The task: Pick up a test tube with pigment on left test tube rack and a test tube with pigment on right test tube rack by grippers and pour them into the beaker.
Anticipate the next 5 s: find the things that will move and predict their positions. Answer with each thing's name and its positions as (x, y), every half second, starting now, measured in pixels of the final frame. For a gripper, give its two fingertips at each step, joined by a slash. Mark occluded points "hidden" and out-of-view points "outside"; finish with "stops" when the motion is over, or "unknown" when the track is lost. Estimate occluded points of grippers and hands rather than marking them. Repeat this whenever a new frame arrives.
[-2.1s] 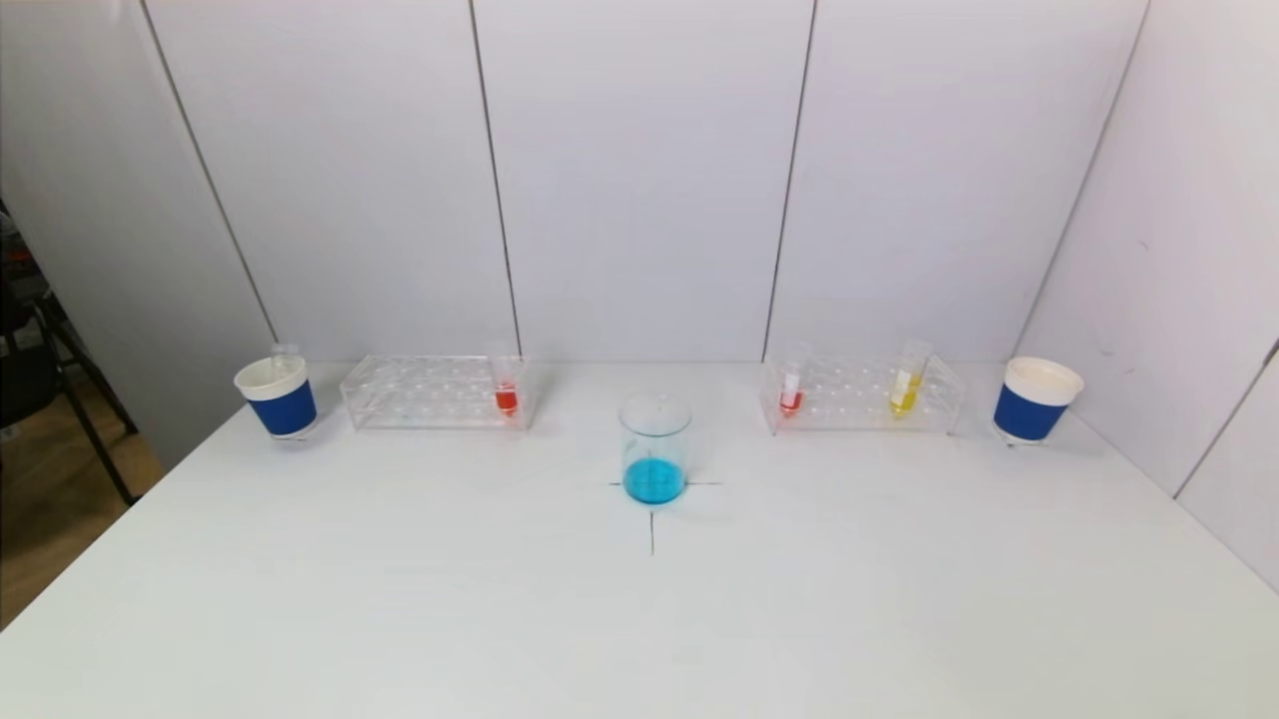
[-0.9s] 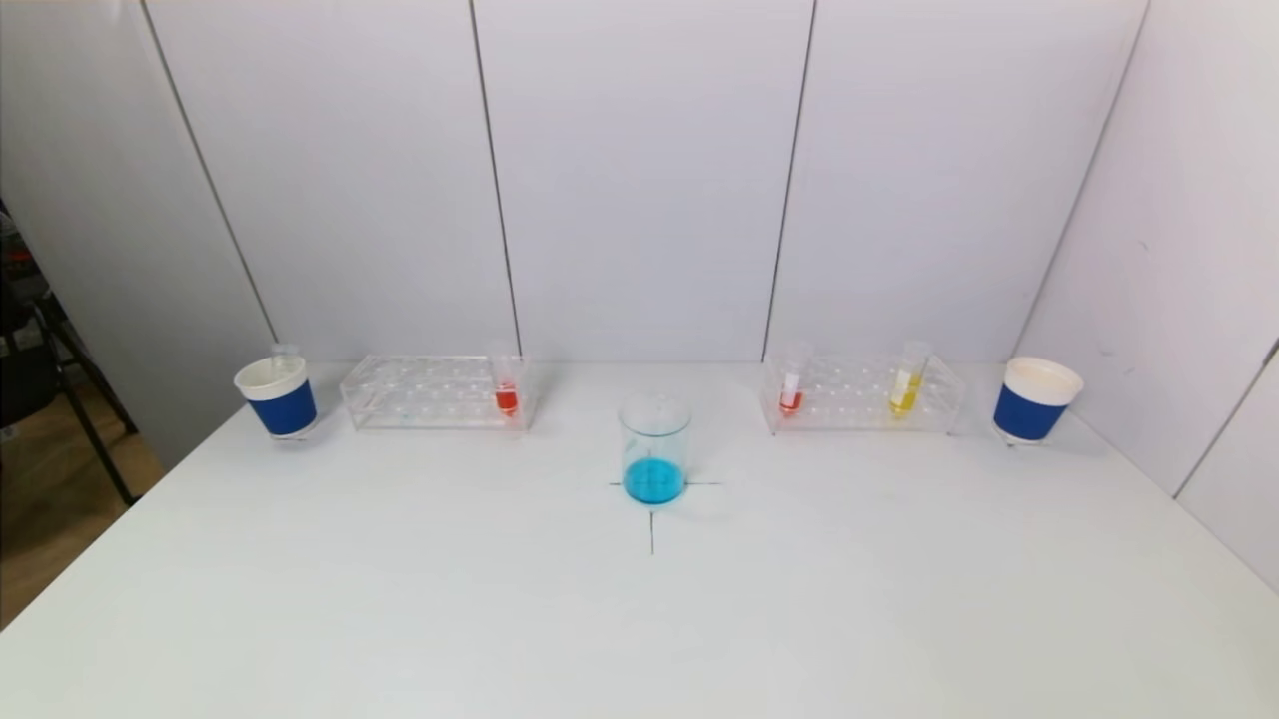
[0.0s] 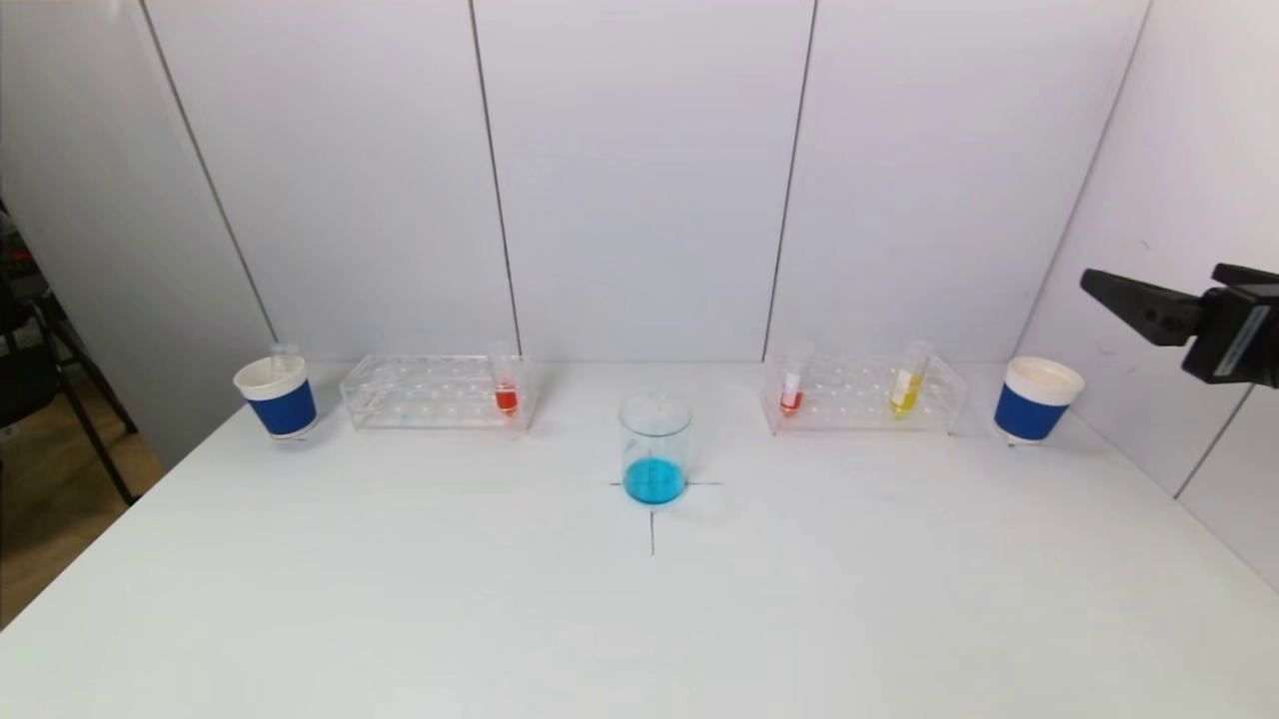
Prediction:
robot's right gripper: (1099, 265)/(1226, 269) (998, 308)/(1103, 312) (956, 332)/(1048, 335) (929, 354)/(1014, 358) (920, 363)/(1002, 367) (915, 363)/(995, 367) (909, 352)/(987, 356) (896, 349)/(973, 350) (890, 345)/(967, 347) stops

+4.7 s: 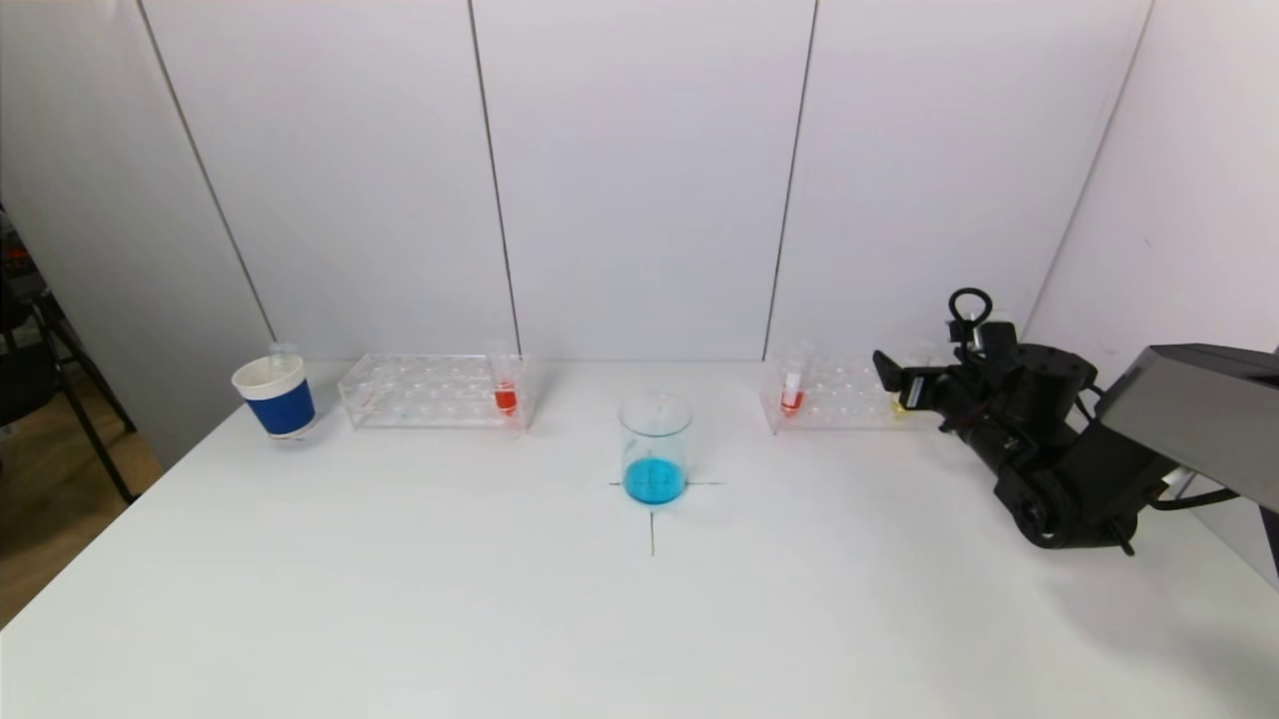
robot's right gripper: (888, 347)/(964, 349) (886, 349)/(961, 351) (886, 352)/(961, 354) (885, 354)/(961, 356) (885, 349)/(960, 351) (883, 349)/(958, 351) (882, 350)/(957, 351) (902, 351)/(935, 351) (908, 352)/(928, 352) (909, 351)/(929, 351) (915, 340)/(935, 340)

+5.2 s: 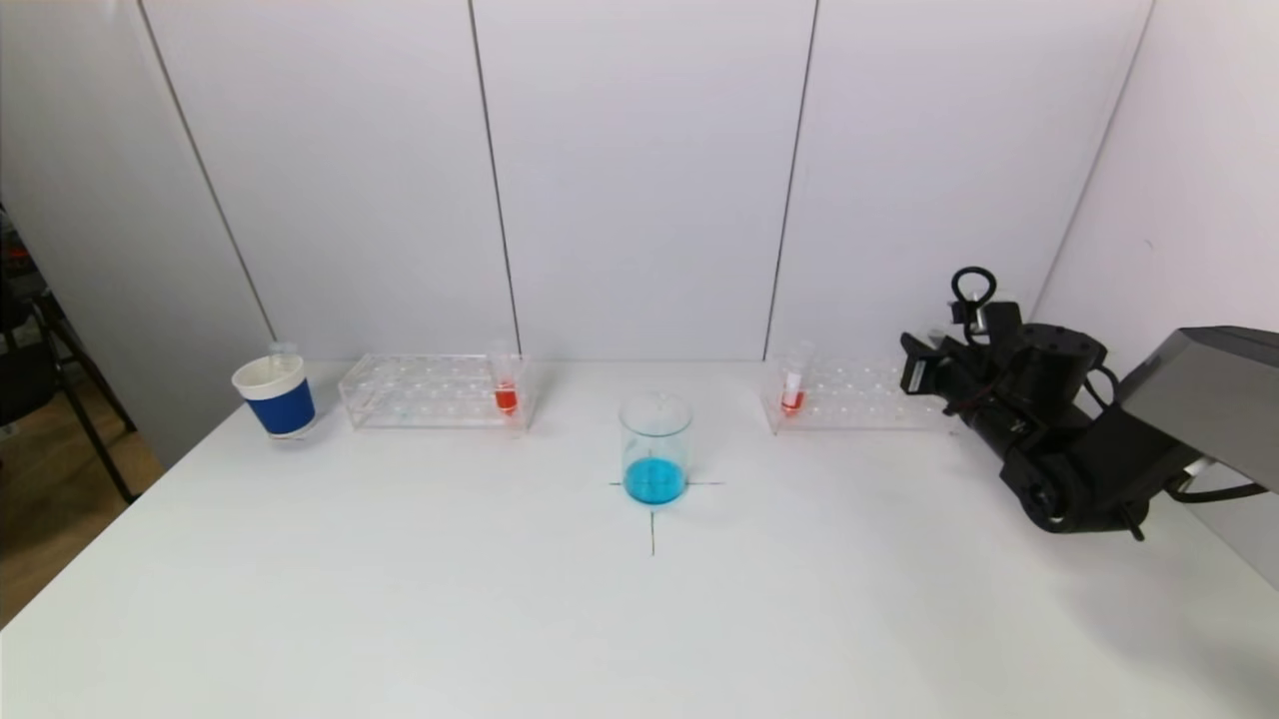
test tube with yellow pigment: (923, 362) (947, 305) (964, 249) (921, 208) (814, 205) (727, 243) (699, 277) (683, 297) (669, 315) (677, 325) (687, 332)
robot's right gripper: (919, 330)/(940, 330) (942, 284)/(964, 284) (957, 207)/(981, 206) (909, 162)/(933, 159) (792, 168)/(811, 158) (699, 224)/(712, 207) (674, 265)/(682, 245) (643, 299)/(650, 277) (645, 320)/(649, 296) (663, 324)/(667, 301) (671, 329)/(674, 306)

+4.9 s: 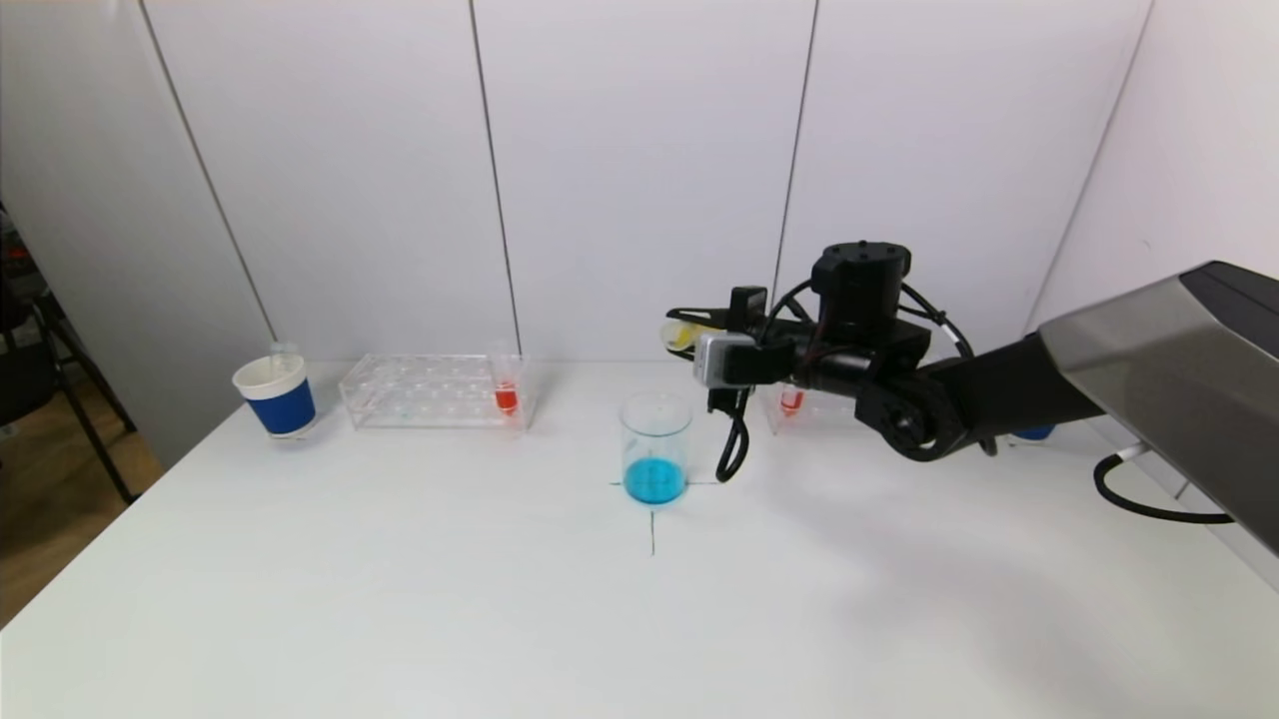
test tube with yellow pigment: (687, 332) (686, 332) (690, 336) (690, 341) (690, 337) (691, 329) (693, 322) (696, 314) (697, 317) (698, 334) (731, 301)
robot's right gripper: (671, 330)/(674, 307) (667, 329)/(670, 306) (666, 338)/(668, 316) (666, 344)/(667, 323) (671, 336)/(671, 317) (671, 328)/(670, 310) (674, 321)/(671, 303) (676, 312)/(672, 296) (675, 321)/(672, 304) (680, 335)/(680, 315) (713, 299)/(720, 277)

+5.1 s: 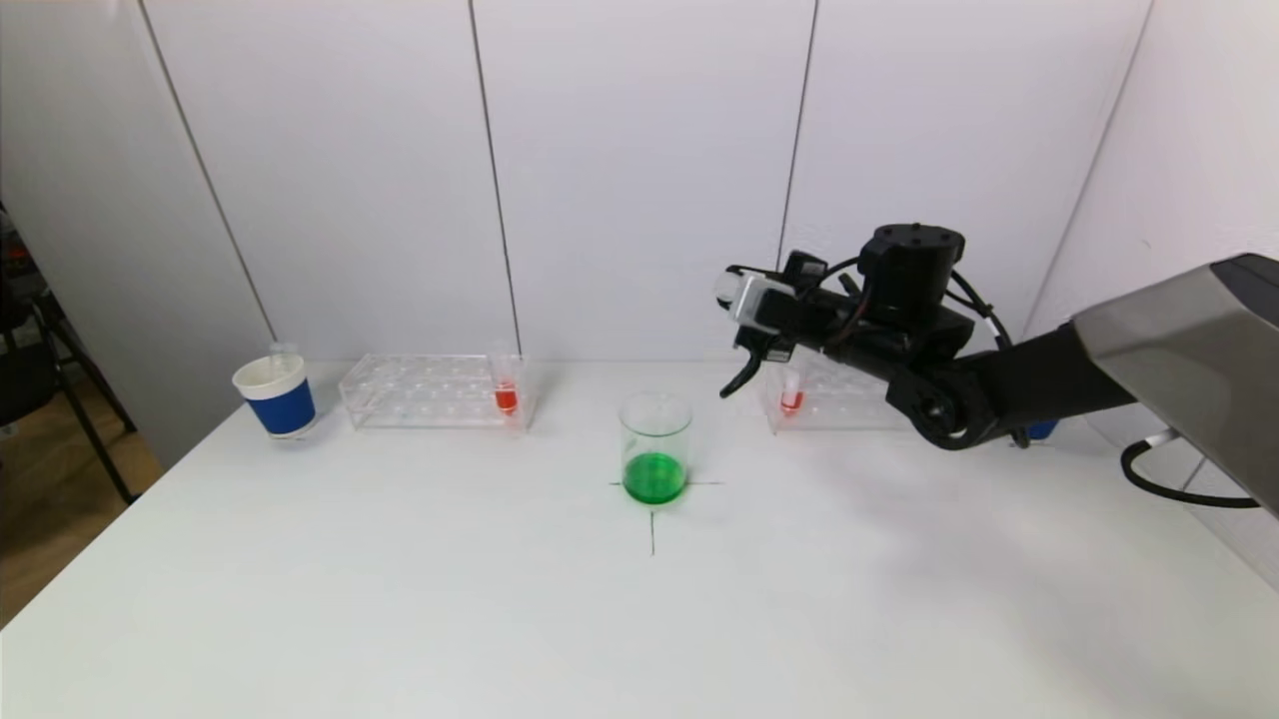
test tube with yellow pigment: (741, 292) (795, 260) (866, 237) (967, 232) (1055, 251) (1094, 282) (1082, 311) (1066, 338) (1060, 359) (1053, 371) (1043, 377)
robot's right gripper: (725, 285)/(734, 264) (773, 250)/(788, 232) (847, 204)/(867, 194) (957, 189)/(978, 186) (1059, 207)/(1082, 207) (1088, 250)/(1110, 251) (1076, 274)/(1097, 275) (1061, 304)/(1081, 305) (1054, 329)/(1074, 329) stops

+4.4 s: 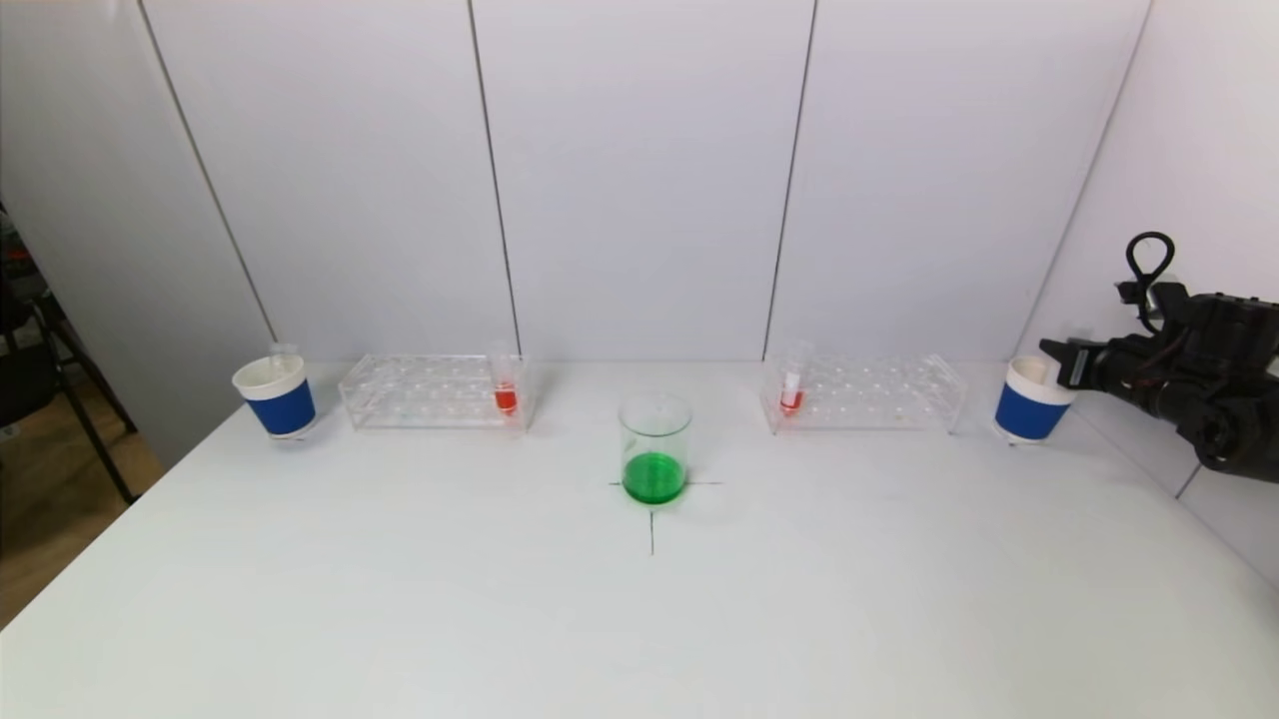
test tube with yellow pigment: (1055, 369) (1045, 375) (1034, 381) stops
robot's right gripper: (1052, 336)/(1072, 337) (1051, 336)/(1071, 337) (1039, 334)/(1086, 336) (1025, 333)/(1102, 336) (1035, 317)/(1115, 319) (1033, 296)/(1120, 295) (1090, 326)/(1202, 320) (1255, 448)/outside outside outside outside

